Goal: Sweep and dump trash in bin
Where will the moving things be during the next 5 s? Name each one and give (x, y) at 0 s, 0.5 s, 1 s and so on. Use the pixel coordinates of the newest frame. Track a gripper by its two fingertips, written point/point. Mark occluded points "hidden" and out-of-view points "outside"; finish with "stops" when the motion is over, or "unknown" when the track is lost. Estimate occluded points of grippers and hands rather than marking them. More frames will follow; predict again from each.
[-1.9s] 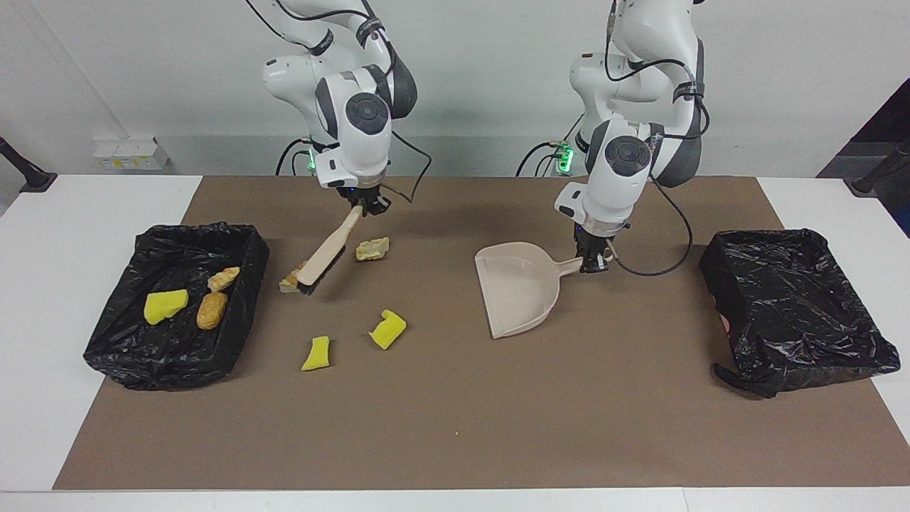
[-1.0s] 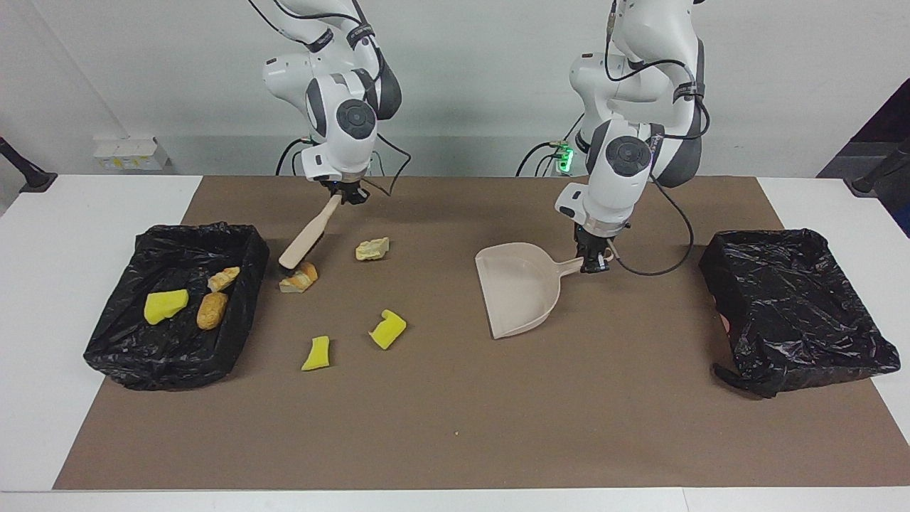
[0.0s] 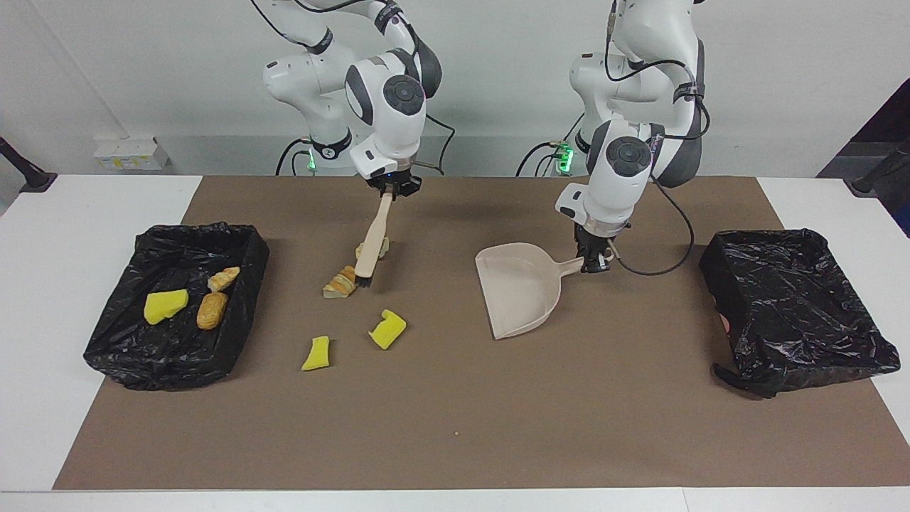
beige hand brush: (374, 240) (351, 224) (364, 212) (380, 229) (397, 254) (405, 276) (370, 287) (321, 308) (292, 341) (343, 335) (411, 314)
pale bread piece: (373, 249) (373, 249) (373, 249) (385, 262) (402, 280) (419, 297) (422, 303) (422, 303) (422, 303) (422, 303) (433, 295)
yellow sponge wedge: (316, 354) (316, 354) (316, 354) (316, 354) (316, 354) (316, 354) (316, 354) (316, 354) (316, 359) (361, 349) (429, 328)
yellow sponge chunk: (387, 329) (387, 329) (387, 329) (387, 329) (387, 329) (388, 335) (387, 336) (387, 336) (387, 336) (388, 336) (442, 313)
robot's right gripper: (383, 196)/(393, 199) (368, 182)/(377, 187) (384, 171)/(393, 177) (403, 192)/(410, 197) (423, 217)/(432, 222) (433, 235)/(442, 239) (392, 237)/(403, 240) (314, 253)/(326, 253) (292, 293)/(304, 293) (333, 287)/(345, 286) (403, 266)/(414, 265)

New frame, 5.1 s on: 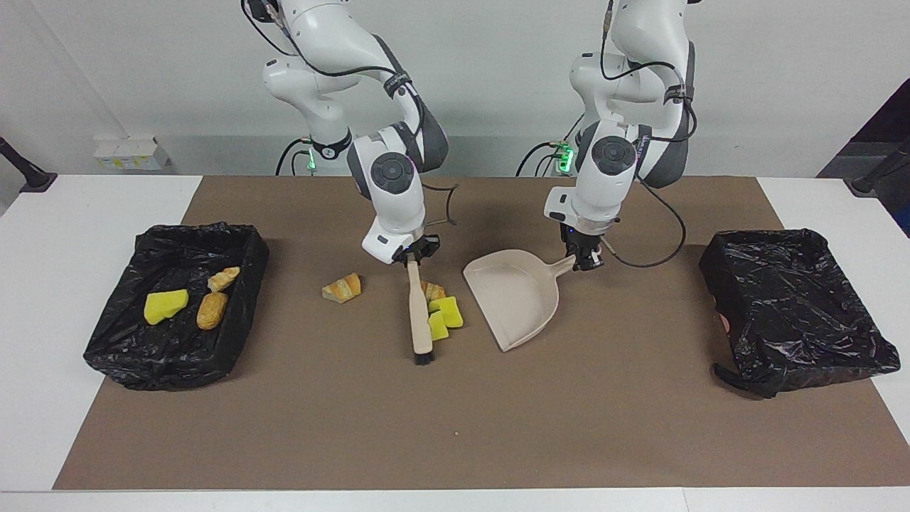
beige hand brush: (418, 311) (463, 294) (477, 284) (432, 282) (363, 279) (315, 273) (331, 272) (405, 273) (461, 270) (475, 272) (482, 273)
beige dustpan: (513, 294) (513, 294) (513, 294) (509, 289) (503, 285) (501, 283) (500, 283) (501, 284) (507, 289) (522, 300) (545, 310)
golden bread piece: (341, 289) (341, 289) (341, 289) (341, 289) (341, 289) (341, 289) (357, 287) (430, 286) (486, 286) (502, 293) (522, 306)
pale bread piece: (434, 294) (438, 287) (439, 283) (439, 283) (439, 283) (439, 283) (439, 283) (473, 280) (504, 278) (519, 285) (538, 293)
yellow sponge wedge: (437, 326) (483, 304) (502, 295) (494, 292) (486, 286) (483, 285) (483, 284) (505, 289) (526, 294) (541, 302) (565, 309)
yellow sponge chunk: (448, 310) (489, 286) (510, 272) (507, 266) (503, 261) (499, 259) (499, 259) (507, 261) (517, 264) (528, 271) (546, 279)
robot's right gripper: (407, 265)/(417, 264) (451, 253)/(462, 251) (471, 241)/(482, 239) (427, 232)/(438, 232) (365, 230)/(376, 231) (323, 230)/(334, 232) (329, 227)/(340, 228) (412, 231)/(422, 231) (459, 228)/(469, 227) (463, 233)/(473, 232) (471, 234)/(482, 233)

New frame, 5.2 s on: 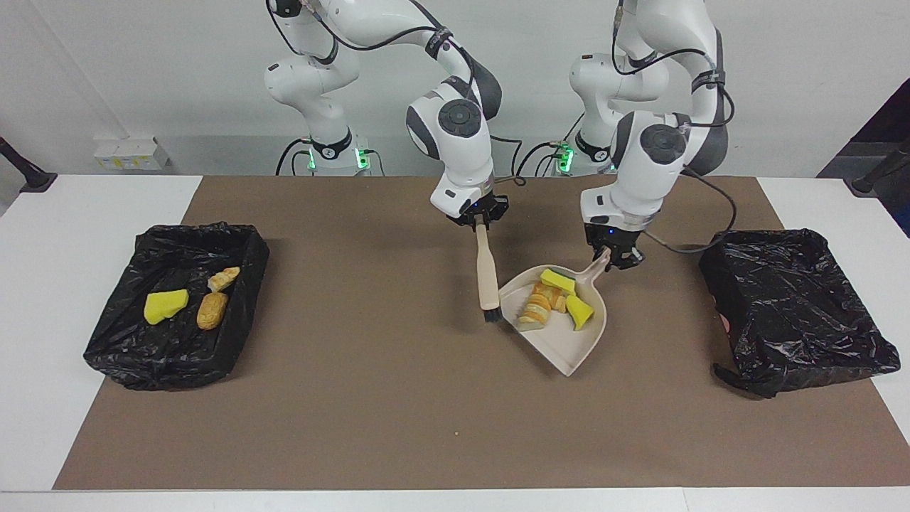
beige hand brush: (486, 270) (496, 243) (495, 222) (484, 220) stops
beige dustpan: (557, 313) (664, 305) (780, 291) (833, 277) (847, 270) (864, 262) (857, 294) (838, 333) (751, 358) (646, 361) (562, 355)
golden bread piece: (535, 310) (641, 311) (756, 305) (801, 292) (788, 286) (754, 286) stops
pale bread piece: (549, 296) (647, 290) (746, 281) (801, 267) (808, 266) (783, 282) (778, 282) stops
yellow sponge wedge: (579, 310) (685, 298) (790, 281) (847, 267) (853, 271) (817, 291) hidden (819, 293) stops
yellow sponge chunk: (557, 282) (656, 269) (756, 259) (810, 246) (812, 248) (779, 272) (770, 269) (750, 259) stops
robot's left gripper: (599, 260)/(610, 269) (683, 238)/(698, 244) (771, 219)/(786, 222) (840, 202)/(858, 205) (889, 197)/(908, 203) outside outside (867, 247)/(889, 252) (728, 282)/(747, 283) (580, 278)/(596, 278) (499, 285)/(513, 286)
robot's right gripper: (475, 230)/(486, 228) (484, 206)/(494, 204) (482, 185)/(491, 185) (470, 187)/(480, 187) (474, 192)/(483, 192) (472, 193)/(486, 194) (471, 194)/(503, 195) (450, 203)/(487, 205) (380, 203)/(421, 207) (303, 193)/(350, 199) (268, 189)/(316, 199)

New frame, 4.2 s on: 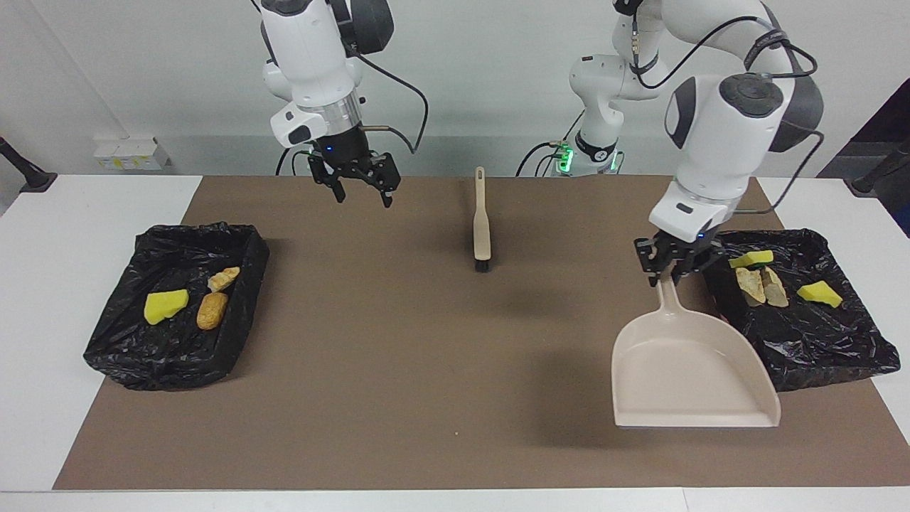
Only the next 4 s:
beige dustpan: (690, 364) (606, 358) (523, 352) (487, 349) stops
robot's left gripper: (650, 282)/(666, 282) (529, 285)/(543, 285) (488, 283)/(501, 284) (478, 283)/(491, 284) (466, 287)/(491, 288) (487, 294)/(526, 292) (585, 278)/(626, 275) (661, 228)/(705, 228) (679, 182)/(726, 183)
robot's right gripper: (340, 200)/(383, 205) (283, 187)/(330, 195) (264, 194)/(312, 203) (254, 196)/(303, 205) (254, 193)/(302, 202) (250, 188)/(300, 197) stops

